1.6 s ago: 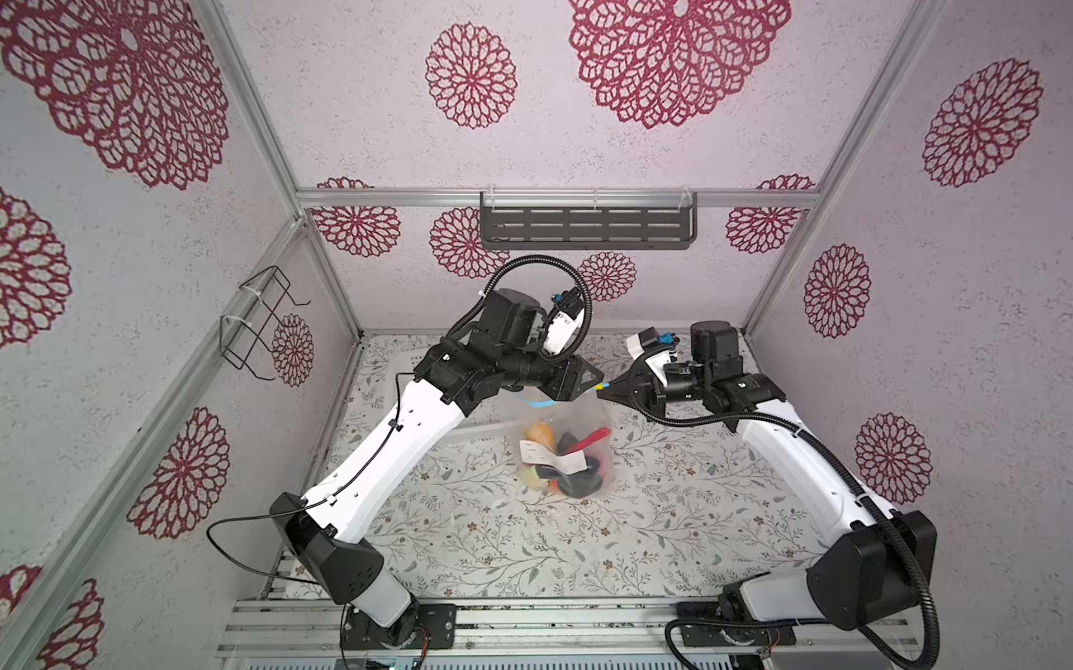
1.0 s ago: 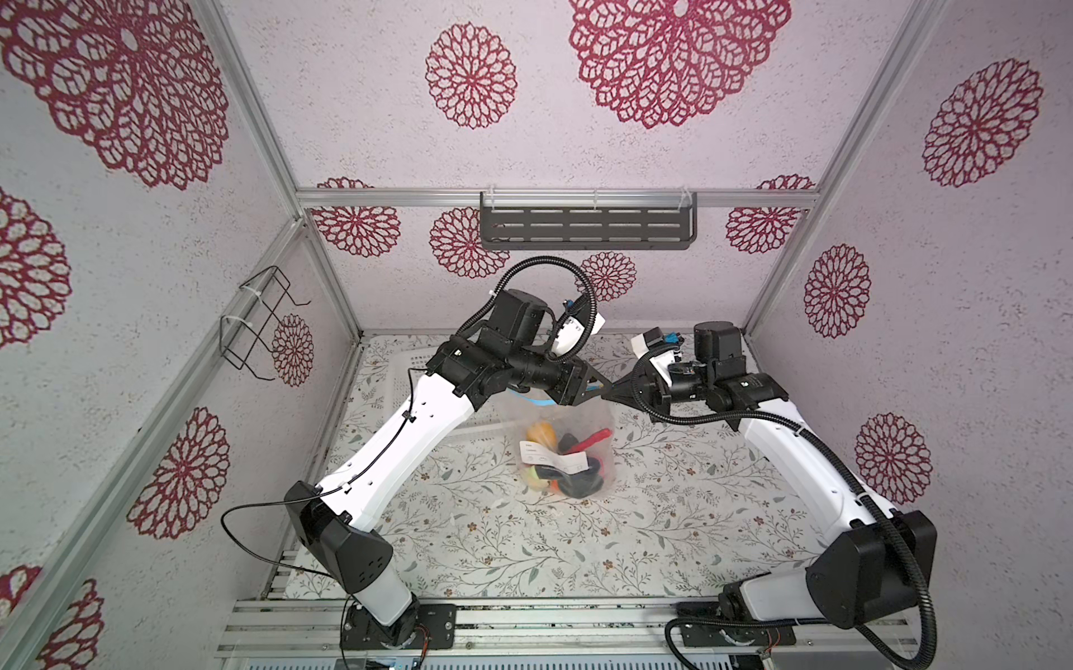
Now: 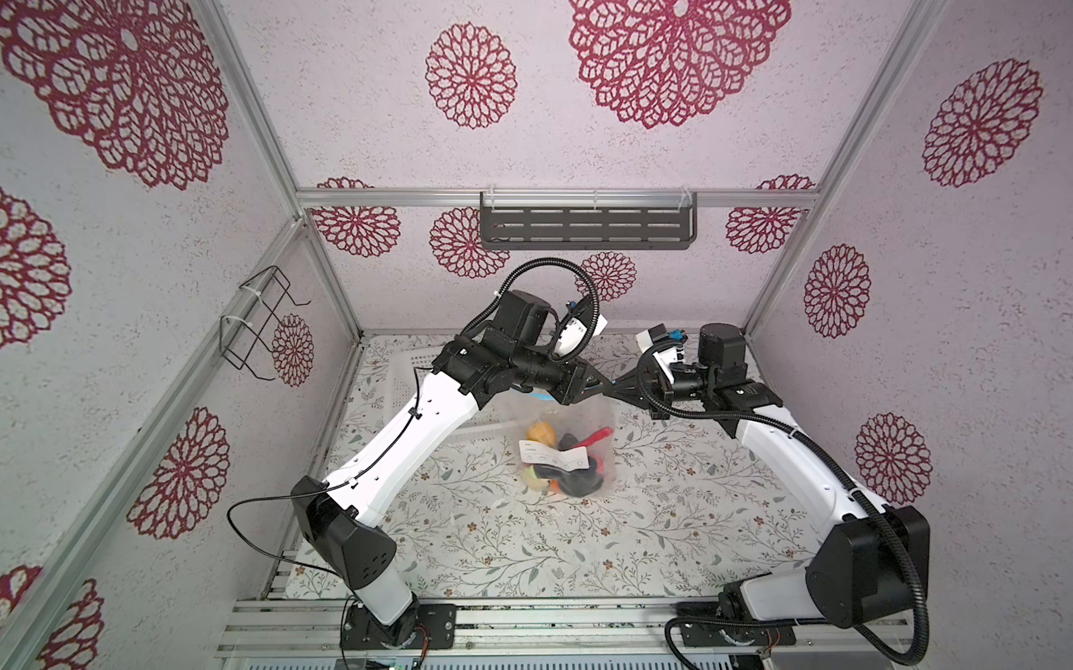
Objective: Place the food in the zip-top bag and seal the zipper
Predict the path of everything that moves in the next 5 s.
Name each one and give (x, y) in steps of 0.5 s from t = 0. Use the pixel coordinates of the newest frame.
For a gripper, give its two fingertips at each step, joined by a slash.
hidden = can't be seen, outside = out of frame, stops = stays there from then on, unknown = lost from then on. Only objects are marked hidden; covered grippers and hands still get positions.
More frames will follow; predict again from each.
robot's left gripper: (603, 382)/(611, 387) (601, 382)/(611, 397) (609, 379)/(615, 391) (606, 375)/(613, 390) (605, 380)/(612, 393) (605, 382)/(611, 393) (605, 378)/(613, 392) (607, 381)/(610, 386) (603, 383)/(605, 387) (597, 387)/(599, 390) (583, 394)/(585, 397)

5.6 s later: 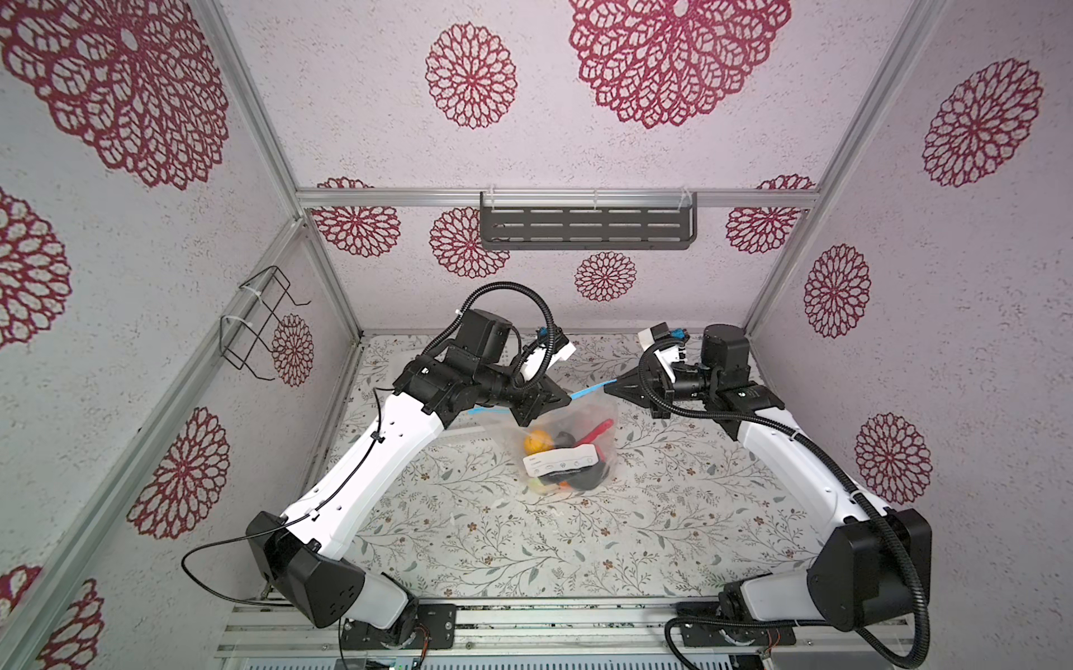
robot's left gripper: (566, 398)/(568, 401) (557, 400)/(560, 402) (551, 404)/(553, 407) (542, 407)/(544, 410) (533, 412)/(536, 415) (527, 416)/(529, 419) (519, 422)/(522, 424) (512, 428)/(514, 430) (505, 433)/(508, 436) (500, 438)/(503, 441) (495, 438)/(499, 441)

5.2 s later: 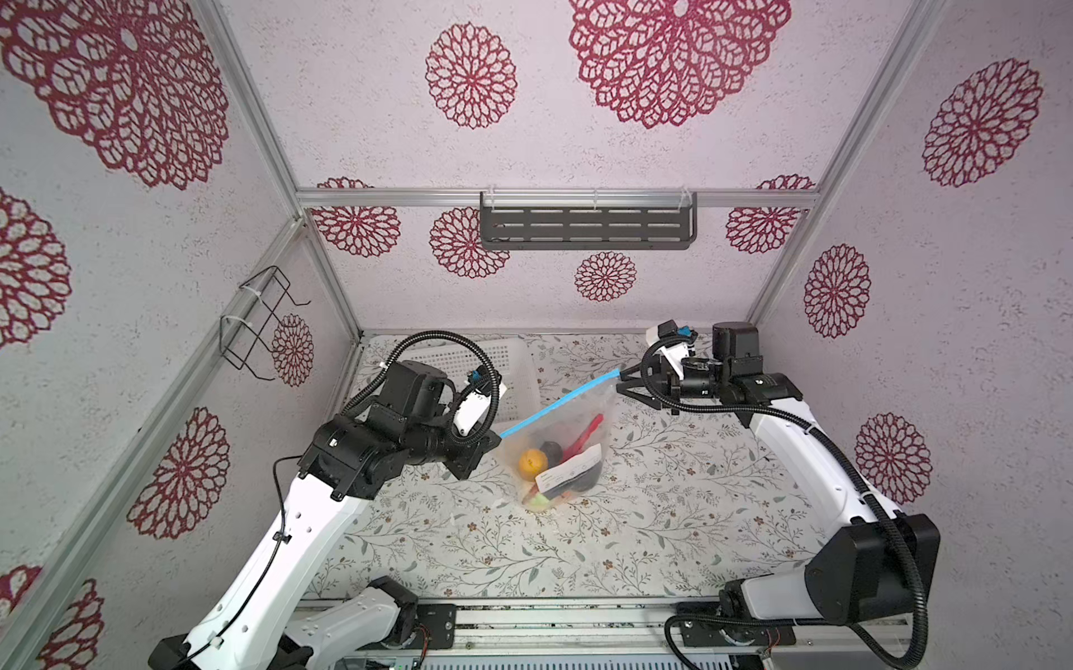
clear zip-top bag of food: (558, 444) (555, 439) (555, 442) (553, 444) (554, 447) (555, 448) (556, 446) (570, 443) (597, 448) (628, 454) (652, 448)
robot's left gripper: (495, 438)/(499, 442) (505, 429)/(509, 432) (506, 427)/(510, 431) (507, 426)/(510, 430) (506, 427)/(510, 431) (507, 426)/(510, 431) (507, 423)/(514, 431) (496, 397)/(522, 429) (495, 371)/(530, 409) (507, 371)/(542, 405) (482, 426)/(521, 442)
robot's right gripper: (617, 388)/(618, 377) (603, 408)/(602, 377) (571, 416)/(565, 375) (556, 413)/(548, 379) (560, 412)/(555, 395) (560, 408)/(558, 399) (560, 401)/(560, 400) (568, 400)/(568, 399) (590, 416)/(591, 415) (659, 398)/(659, 397) (703, 416)/(704, 416)

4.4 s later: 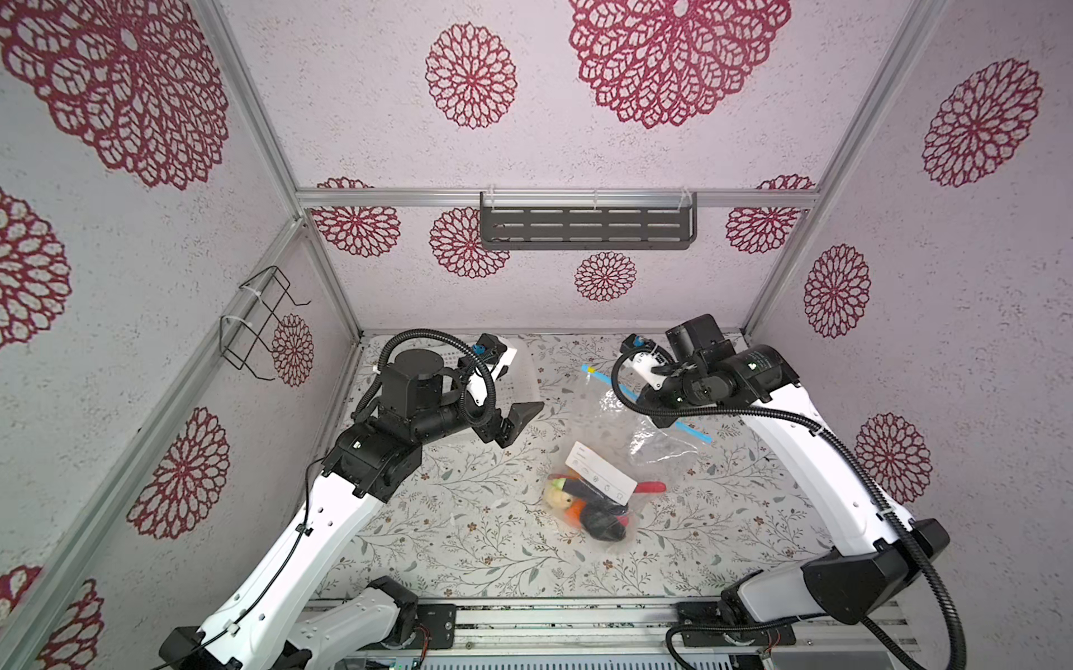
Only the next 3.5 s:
clear zip-top bag of food: (620, 457) (649, 446) (661, 454) stops
white plastic basket: (463, 385) (463, 385) (463, 385) (462, 380) (456, 348) stops
robot's left gripper: (508, 370)/(541, 405) (493, 409)/(531, 430) (457, 463)/(497, 464) (434, 439)/(473, 431) (421, 388)/(457, 378) (396, 421)/(434, 406) (370, 405)/(413, 393) (381, 400)/(424, 396)
robot's right gripper: (639, 404)/(640, 403) (696, 408)/(697, 408) (706, 410)/(723, 413) (712, 393)/(734, 399) (703, 425)/(727, 430) (701, 435)/(728, 439) (691, 424)/(733, 429) (690, 424)/(732, 429)

